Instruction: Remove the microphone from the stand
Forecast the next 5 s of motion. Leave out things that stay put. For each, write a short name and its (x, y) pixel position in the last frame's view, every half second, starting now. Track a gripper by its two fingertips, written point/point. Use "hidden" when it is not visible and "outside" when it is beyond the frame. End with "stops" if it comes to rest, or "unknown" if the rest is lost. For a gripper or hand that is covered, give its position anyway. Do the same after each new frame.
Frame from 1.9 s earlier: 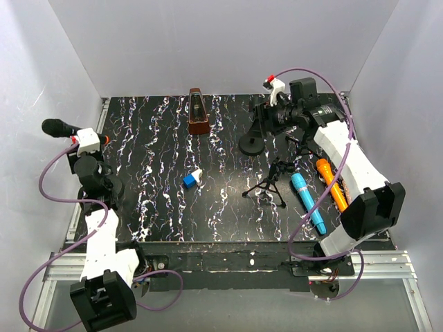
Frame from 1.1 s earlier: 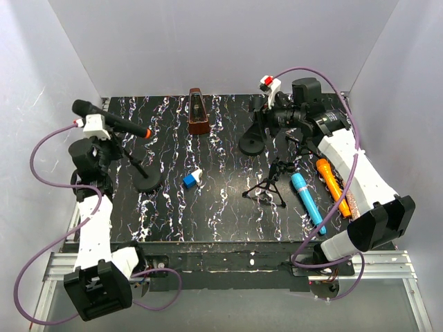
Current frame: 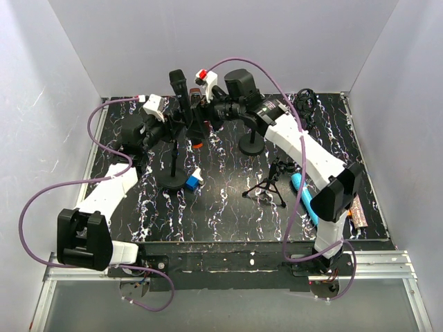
black microphone with orange end: (186, 108) (180, 115) (179, 119) (178, 118) (179, 117) (218, 70) (279, 101) (323, 187) (322, 192) (319, 191) (323, 189)
black round-base microphone stand: (174, 156) (177, 160) (179, 165) (179, 165) (179, 165) (177, 165) (175, 166) (172, 171) stops
robot's left gripper: (181, 122)/(185, 123) (176, 132)/(180, 133) (175, 138)/(178, 139) (175, 139)/(178, 140) (172, 138)/(175, 139) (166, 138)/(169, 138) (165, 139)/(169, 140) (162, 145)/(165, 146) (161, 145)/(165, 146) (161, 145)/(164, 146) (165, 150)/(168, 151)
robot's right gripper: (187, 133)/(198, 119) (185, 132)/(193, 122) (170, 127)/(179, 110) (166, 122)/(172, 113) (168, 115)/(174, 109) (209, 62)/(218, 57) (275, 98)/(285, 91) (310, 176)/(319, 171) (309, 184)/(317, 180) (308, 186)/(317, 183) (307, 182)/(321, 177)

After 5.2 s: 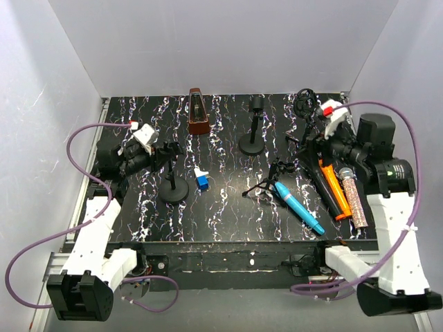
black round-base microphone stand: (173, 175) (174, 178) (174, 180) (174, 179) (175, 179) (178, 180) (193, 174) (197, 180) (197, 180) (197, 181) (202, 175)
robot's left gripper: (172, 152)/(174, 154) (163, 150)/(181, 164) (144, 162)/(166, 180) (121, 164)/(149, 178) (111, 162)/(140, 171) (132, 167)/(151, 179) (167, 160)/(169, 174) (186, 168)/(184, 181) (196, 173)/(194, 182) (192, 173)/(191, 181) (196, 172)/(196, 174)
robot's right gripper: (296, 154)/(310, 143) (227, 145)/(232, 131) (192, 157)/(192, 143) (174, 166)/(172, 156) (163, 170)/(161, 162) (165, 157)/(165, 157) (185, 149)/(186, 149) (189, 157)/(189, 157) (189, 157)/(190, 157) (191, 159)/(191, 159) (197, 156)/(198, 156)

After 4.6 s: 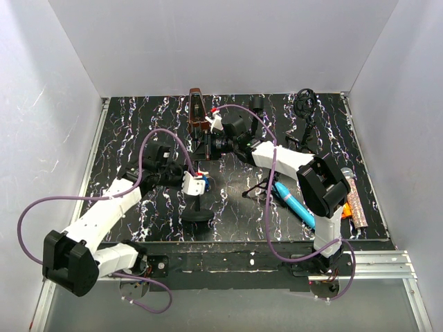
black round-base microphone stand: (197, 181) (203, 172) (207, 168) (209, 168) (210, 169) (210, 169) (210, 167) (218, 165) (212, 163) stops
small blue and white block: (203, 181) (201, 178) (200, 173) (200, 171) (199, 171) (199, 171) (199, 171) (199, 171) (197, 166) (196, 165) hidden
robot's left gripper: (192, 174)/(191, 181) (197, 168)/(198, 171) (199, 158)/(200, 158) (201, 169)/(201, 161) (186, 151)/(195, 163) (199, 156)/(202, 169) (203, 162)/(204, 164) (210, 161)/(211, 161) (203, 167)/(204, 155) (189, 146)/(198, 154) (197, 154)/(199, 171)
robot's right gripper: (191, 159)/(191, 159) (199, 151)/(199, 151) (203, 139)/(204, 139) (203, 147)/(204, 146) (205, 145)/(205, 145) (205, 145)/(205, 145) (205, 145)/(206, 145) (208, 138)/(209, 138) (208, 144)/(209, 143) stops

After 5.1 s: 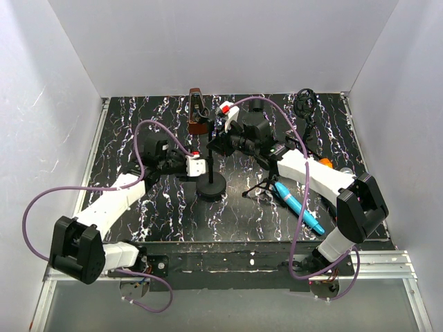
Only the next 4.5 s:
black round-base microphone stand: (210, 163) (212, 165) (215, 165) (215, 154) (215, 143) (214, 140) (214, 141) (214, 142) stops
small blue and white block: hidden hidden (197, 167) (194, 163) (192, 160) stops
robot's left gripper: (201, 155)/(202, 171) (204, 160)/(205, 166) (208, 163)/(208, 166) (205, 159)/(206, 159) (210, 145)/(211, 144) (211, 143)/(211, 142) (207, 143)/(209, 131) (180, 135)/(181, 120) (172, 123)/(175, 110) (165, 119)/(173, 108)
robot's right gripper: (208, 144)/(209, 143) (209, 146)/(210, 146) (210, 145)/(211, 145) (207, 138)/(208, 137) (212, 129)/(213, 128) (215, 127)/(216, 126) (214, 127)/(215, 126) (209, 128)/(216, 120) (210, 125)/(223, 112) (206, 106)/(221, 93)

